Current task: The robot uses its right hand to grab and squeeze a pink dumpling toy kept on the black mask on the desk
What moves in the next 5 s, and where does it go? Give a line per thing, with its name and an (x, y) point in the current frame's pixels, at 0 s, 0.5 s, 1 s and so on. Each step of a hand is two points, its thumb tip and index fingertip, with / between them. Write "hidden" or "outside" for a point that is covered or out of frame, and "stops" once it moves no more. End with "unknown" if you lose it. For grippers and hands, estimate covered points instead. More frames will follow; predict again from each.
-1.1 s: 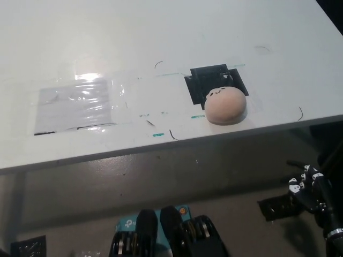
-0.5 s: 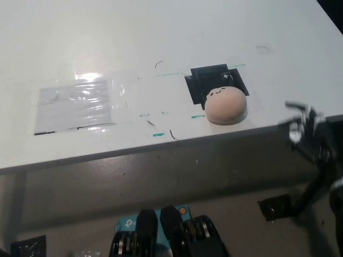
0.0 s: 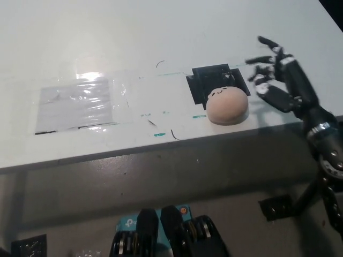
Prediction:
pink dumpling toy: (226, 105) (226, 105) (226, 103) (229, 97) (225, 100) (220, 99) (219, 79) (221, 73) (220, 86) (222, 97) (226, 102)
right robot hand: (258, 78)/(259, 38) (212, 100)/(216, 51) (207, 128)/(210, 78) (213, 113)/(219, 74) (212, 104)/(215, 85) (204, 100)/(211, 86) (203, 79)/(205, 66) (204, 71)/(205, 60) (207, 88)/(211, 72) (209, 103)/(212, 76) (211, 108)/(210, 72)

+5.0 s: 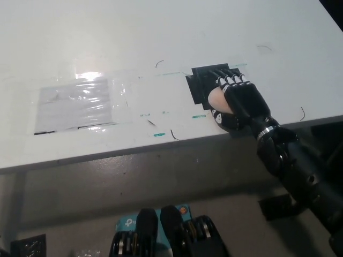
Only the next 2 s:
pink dumpling toy: (226, 102) (226, 103) (224, 106) (217, 111) (210, 113)
right robot hand: (211, 109)/(210, 71) (206, 106)/(207, 69) (204, 101)/(206, 54) (236, 101)/(238, 55) (280, 153)/(280, 123)

